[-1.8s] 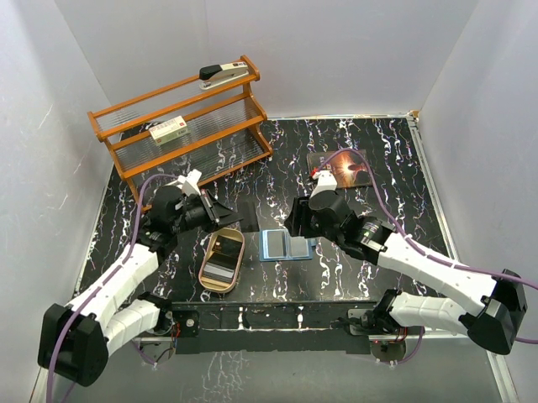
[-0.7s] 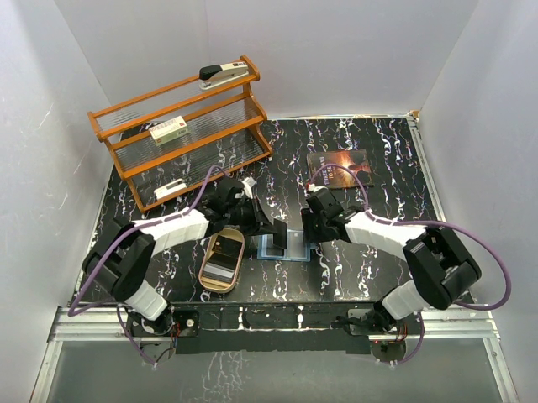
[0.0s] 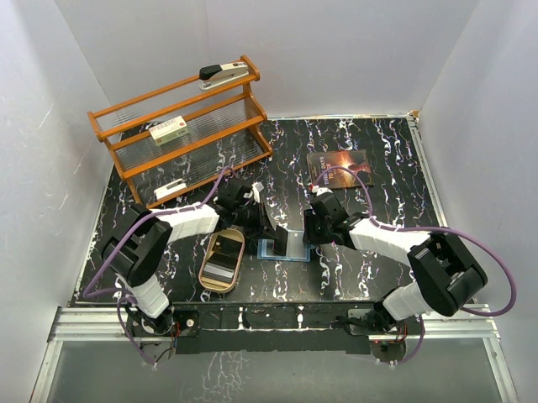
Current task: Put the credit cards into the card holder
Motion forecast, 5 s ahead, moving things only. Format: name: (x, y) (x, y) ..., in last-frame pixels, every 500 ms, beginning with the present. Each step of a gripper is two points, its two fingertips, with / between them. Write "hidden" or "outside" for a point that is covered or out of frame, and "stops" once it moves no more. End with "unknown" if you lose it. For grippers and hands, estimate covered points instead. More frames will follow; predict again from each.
black credit card: (281, 241) (282, 243) (283, 243) (284, 243) (285, 243) (286, 243) (286, 244) (287, 245) (290, 246) stops
robot's left gripper: (277, 238)/(278, 237) (277, 241)/(278, 241) (278, 240)/(279, 239) (279, 241)/(280, 241) (281, 241)/(282, 241) (284, 242)/(286, 242) (279, 240)/(288, 238) (279, 240)/(289, 237) (285, 242)/(294, 239) (294, 244)/(302, 241) (287, 242)/(298, 239)
robot's right gripper: (304, 239)/(312, 238) (305, 239)/(312, 239) (306, 242)/(316, 242) (309, 245)/(315, 245) (309, 246)/(314, 246) (309, 246)/(313, 246) (307, 242)/(316, 242) (312, 246)/(319, 247) (311, 248)/(315, 248) (310, 246)/(313, 247) (310, 244)/(314, 244)

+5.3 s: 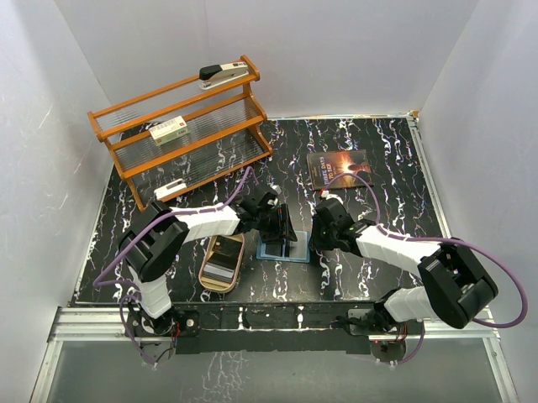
robot's left gripper: (284, 242)/(296, 239) (287, 243)/(299, 240) (288, 243)/(300, 239) (273, 232)/(290, 229) (262, 234)/(277, 228) (264, 233)/(279, 227) (264, 235)/(279, 228) (259, 235)/(276, 229) (265, 234)/(280, 228) (275, 233)/(288, 226) (288, 236)/(302, 230)
robot's right gripper: (310, 244)/(313, 244) (309, 244)/(313, 244) (309, 243)/(314, 244) (307, 237)/(314, 237) (289, 239)/(294, 239) (282, 244)/(286, 245) (281, 244)/(283, 244) (280, 243)/(282, 243) (280, 243)/(282, 243) (285, 241)/(290, 241) (309, 221)/(320, 222)

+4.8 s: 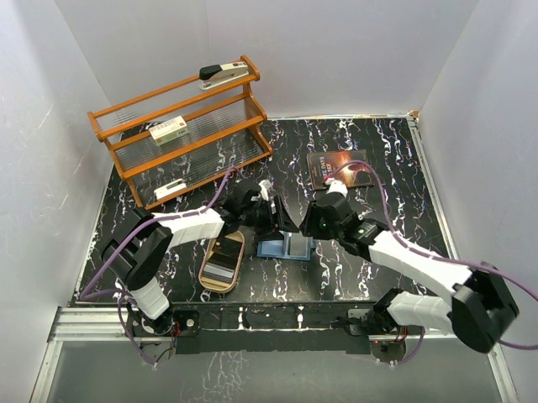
oval tan card tray: (222, 260) (222, 260) (222, 260) (222, 260) (222, 260) (225, 259) (233, 252) (237, 249) stops
black credit card: (222, 261) (222, 261) (222, 261) (222, 261) (222, 261) (225, 260) (231, 253) stops
robot's left gripper: (285, 237)/(298, 231) (277, 236)/(293, 230) (245, 226)/(264, 218) (198, 250)/(215, 235) (176, 282)/(189, 263) (183, 297)/(195, 278) (197, 293)/(208, 274) (197, 288)/(209, 270) (200, 285)/(209, 267) stops
robot's right gripper: (301, 227)/(310, 228) (311, 221)/(322, 222) (294, 228)/(307, 229) (252, 246)/(269, 241) (219, 248)/(238, 238) (220, 245)/(236, 236) (234, 235)/(250, 230) (222, 236)/(243, 227) (223, 255)/(242, 245) (221, 257)/(237, 248) (223, 254)/(230, 250)

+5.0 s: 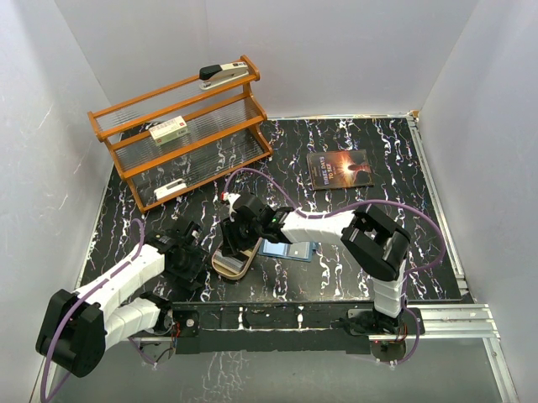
black credit card: (234, 254) (234, 253) (234, 253) (234, 253) (234, 254) (236, 253) (243, 245) (263, 232) (289, 236) (293, 239) (294, 239)
robot's left gripper: (200, 284)/(209, 266) (200, 283)/(209, 265) (199, 278)/(208, 260) (198, 278)/(208, 260) (198, 278)/(208, 260) (197, 277)/(208, 260) (191, 261)/(204, 244) (216, 225)/(230, 219) (248, 225)/(250, 225) (264, 243)/(265, 243) (262, 245)/(264, 245)
robot's right gripper: (223, 254)/(231, 250) (225, 250)/(229, 248) (228, 246)/(232, 244) (228, 248)/(231, 246) (227, 250)/(231, 248) (234, 245)/(236, 245) (238, 236)/(240, 235) (268, 219)/(269, 219) (292, 228)/(294, 228) (297, 230)/(299, 230) (300, 231)/(301, 231)

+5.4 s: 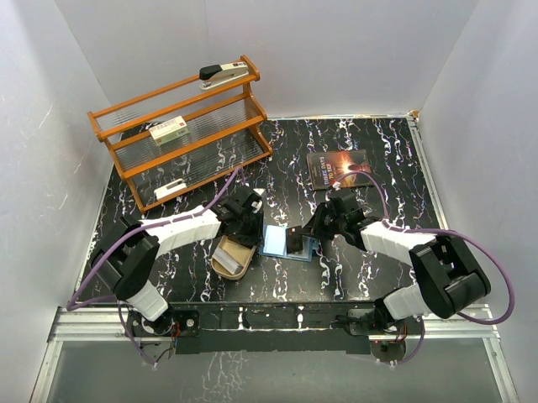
black credit card: (294, 240) (293, 240) (292, 242) (290, 240) (288, 239) (286, 239) stops
robot's left gripper: (261, 243)/(263, 244) (262, 245)/(264, 245) (263, 247)/(265, 247) (267, 247)/(268, 247) (271, 247)/(272, 247) (272, 246)/(273, 246) (265, 243)/(273, 244) (233, 226)/(252, 223) (199, 240)/(214, 228) (186, 263)/(200, 248) (185, 269)/(197, 254)
robot's right gripper: (301, 231)/(302, 232) (301, 234)/(303, 234) (299, 235)/(301, 236) (298, 232)/(299, 233) (294, 231)/(296, 233) (290, 235)/(292, 236) (292, 230)/(299, 233) (289, 218)/(299, 220) (257, 232)/(271, 230) (217, 248)/(235, 236) (218, 259)/(234, 244)

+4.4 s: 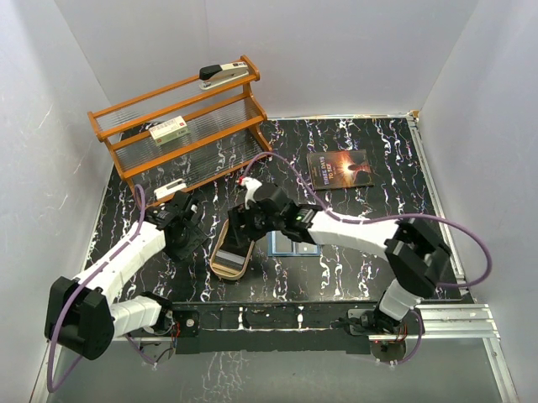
robot's left gripper: (188, 260)/(201, 246) (183, 267)/(195, 251) (193, 273)/(204, 259) (198, 272)/(208, 258) (199, 272)/(208, 258) (199, 272)/(209, 259) (200, 273)/(209, 260) (201, 272)/(210, 259) (201, 272)/(210, 259) (196, 263)/(206, 251) (200, 241)/(213, 231)
robot's right gripper: (224, 241)/(242, 232) (217, 261)/(234, 245) (220, 257)/(230, 247) (222, 251)/(226, 248) (224, 251)/(227, 249) (219, 257)/(232, 246) (220, 258)/(230, 249) (220, 256)/(224, 253) (222, 253)/(224, 251) (229, 246)/(232, 244) (236, 237)/(238, 237)

